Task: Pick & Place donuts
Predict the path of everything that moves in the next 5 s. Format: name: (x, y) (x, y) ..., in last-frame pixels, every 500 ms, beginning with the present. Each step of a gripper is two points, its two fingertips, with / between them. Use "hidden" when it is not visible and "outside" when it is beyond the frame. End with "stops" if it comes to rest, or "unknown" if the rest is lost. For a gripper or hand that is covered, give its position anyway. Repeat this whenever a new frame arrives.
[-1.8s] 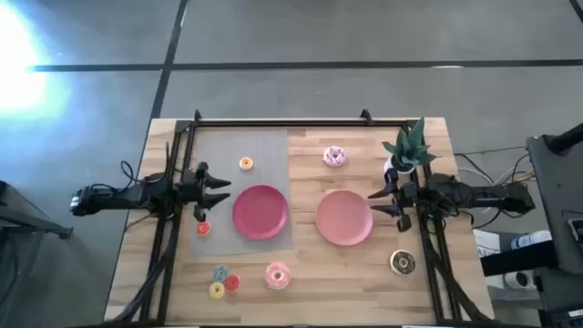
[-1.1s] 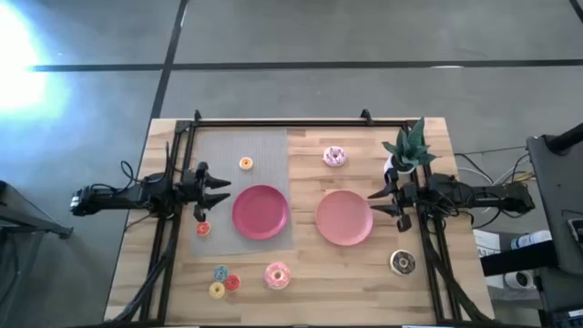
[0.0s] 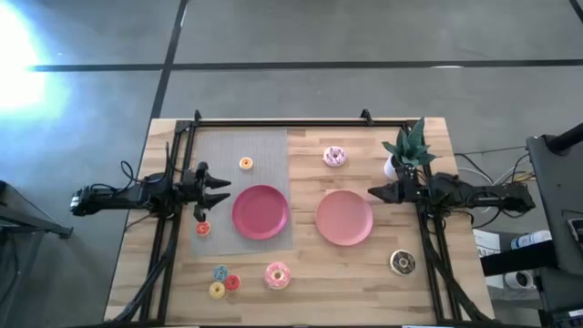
large chocolate donut: (403, 262) (403, 262) (403, 262) (403, 262) (387, 253) (360, 234) (355, 227) stops
robot's left gripper: (231, 185)/(231, 194) (231, 185)/(231, 194) (231, 185)/(231, 194) (231, 185)/(231, 194) (231, 185)/(231, 194) (231, 186)/(231, 195) (231, 186)/(231, 195) (230, 180)/(229, 181) (241, 190)/(239, 194) (264, 241)/(266, 251) (277, 260)/(278, 270)
robot's right gripper: (370, 190)/(368, 191) (380, 243)/(382, 239) (397, 262)/(397, 248) (402, 259)/(400, 245) (389, 252)/(390, 251) (355, 222)/(356, 220) (355, 220)/(362, 210) (348, 212)/(358, 202) (348, 215)/(355, 205) (352, 215)/(357, 205) (353, 216)/(357, 204)

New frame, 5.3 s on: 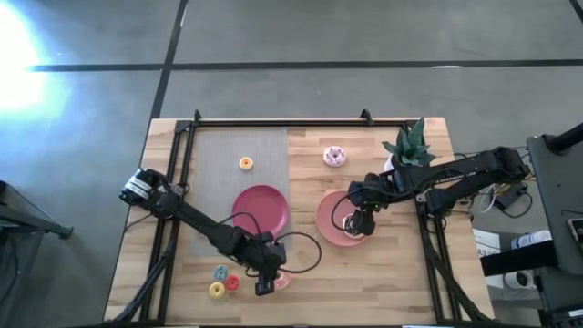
large pink donut: (278, 275) (279, 277) (280, 278) (310, 227) (337, 205) (340, 199) stops
robot's left gripper: (279, 265)/(279, 276) (279, 260)/(280, 270) (282, 268)/(282, 272) (311, 225)/(311, 225) (341, 193)/(341, 193) (338, 188)/(340, 194) (336, 186)/(337, 195) (337, 155)/(336, 165) (327, 156)/(327, 165) (306, 151)/(310, 160) (287, 157)/(293, 165)
robot's right gripper: (354, 216)/(357, 204) (354, 216)/(357, 204) (355, 216)/(358, 204) (363, 199)/(368, 188) (376, 185)/(382, 174) (375, 184)/(382, 175) (375, 178)/(383, 169) (376, 178)/(384, 170) (376, 177)/(385, 169) (345, 174)/(351, 165) (360, 163)/(368, 153)

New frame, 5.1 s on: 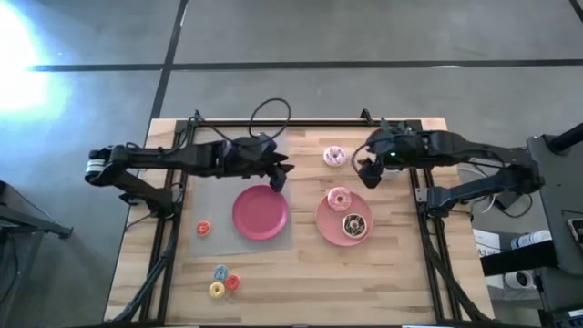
large lilac striped donut: (334, 156) (334, 156) (334, 156) (334, 156) (334, 155) (330, 153) (332, 186) (335, 218) (333, 226) stops
robot's left gripper: (287, 157)/(293, 164) (288, 158)/(293, 164) (288, 161)/(293, 168) (287, 163)/(292, 170) (287, 164)/(292, 171) (286, 165)/(292, 172) (270, 164)/(278, 167) (269, 179)/(277, 182) (267, 194)/(275, 199) stops
robot's right gripper: (359, 161)/(367, 151) (323, 154)/(329, 143) (325, 166)/(330, 158) (328, 168)/(333, 159) (330, 165)/(333, 159) (329, 161)/(329, 161) (348, 203)/(348, 203) (343, 229)/(343, 228) (335, 237)/(332, 227) (339, 211)/(339, 199) (345, 201)/(344, 190)

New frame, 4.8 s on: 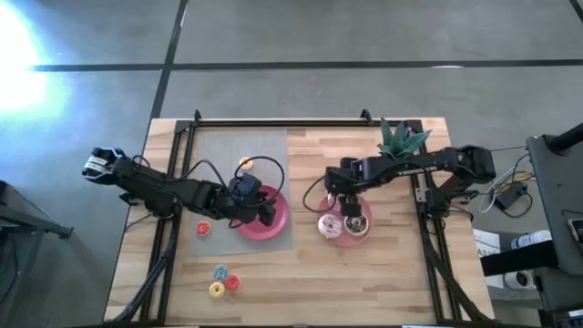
robot's left gripper: (269, 194)/(276, 199) (268, 193)/(276, 198) (268, 192)/(276, 196) (268, 191)/(276, 196) (268, 191)/(276, 196) (268, 191)/(276, 196) (257, 169)/(264, 173) (248, 160)/(254, 165) (245, 164)/(250, 169) (248, 165)/(252, 170) (250, 160)/(250, 160)
robot's right gripper: (342, 198)/(342, 186) (341, 200)/(340, 189) (338, 199)/(337, 188) (343, 195)/(343, 192) (344, 208)/(344, 203) (351, 202)/(351, 190) (351, 191)/(356, 180) (348, 191)/(355, 181) stops

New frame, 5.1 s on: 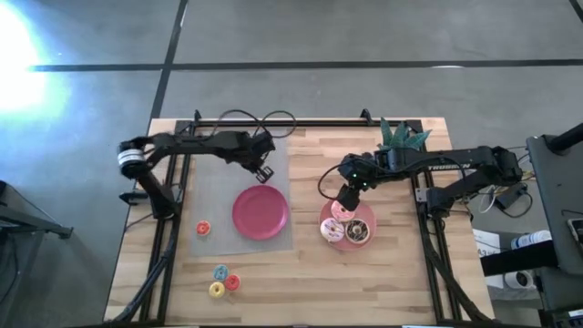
small orange and cream donut: hidden (280, 198) (280, 199) (279, 200) (279, 203) (282, 204) (281, 218) (273, 220) stops
robot's left gripper: (258, 163)/(258, 163) (277, 197)/(277, 197) (278, 198)/(278, 198) (278, 201)/(278, 201) (278, 202)/(278, 202) (283, 187)/(284, 189) (254, 192)/(258, 197) (243, 208)/(245, 215) (235, 215)/(237, 223) (198, 207)/(205, 212) (203, 219)/(210, 224)
robot's right gripper: (341, 191)/(347, 181) (306, 196)/(306, 183) (290, 202)/(288, 188) (283, 207)/(281, 194) (283, 206)/(282, 201) (289, 206)/(289, 205) (285, 216)/(285, 216) (274, 222)/(274, 222) (270, 215)/(276, 208) (287, 197)/(293, 187) (286, 189)/(293, 180)

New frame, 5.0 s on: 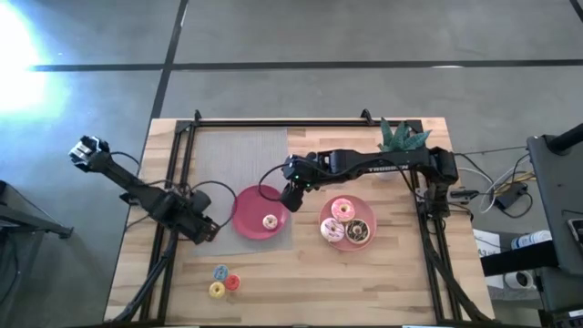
robot's left gripper: (203, 219)/(210, 224) (202, 229)/(209, 235) (204, 231)/(210, 236) (204, 230)/(209, 234) (213, 226)/(213, 226) (258, 202)/(258, 202) (264, 202)/(264, 202) (270, 203)/(273, 208) (254, 209)/(258, 218) (225, 261)/(229, 269) (216, 265)/(221, 273)
robot's right gripper: (286, 189)/(293, 180) (287, 189)/(293, 179) (287, 190)/(293, 181) (287, 191)/(293, 182) (289, 193)/(294, 183) (310, 188)/(315, 178) (325, 187)/(330, 178) (328, 194)/(334, 186) (324, 195)/(328, 186) (319, 200)/(322, 192) (317, 200)/(321, 192)

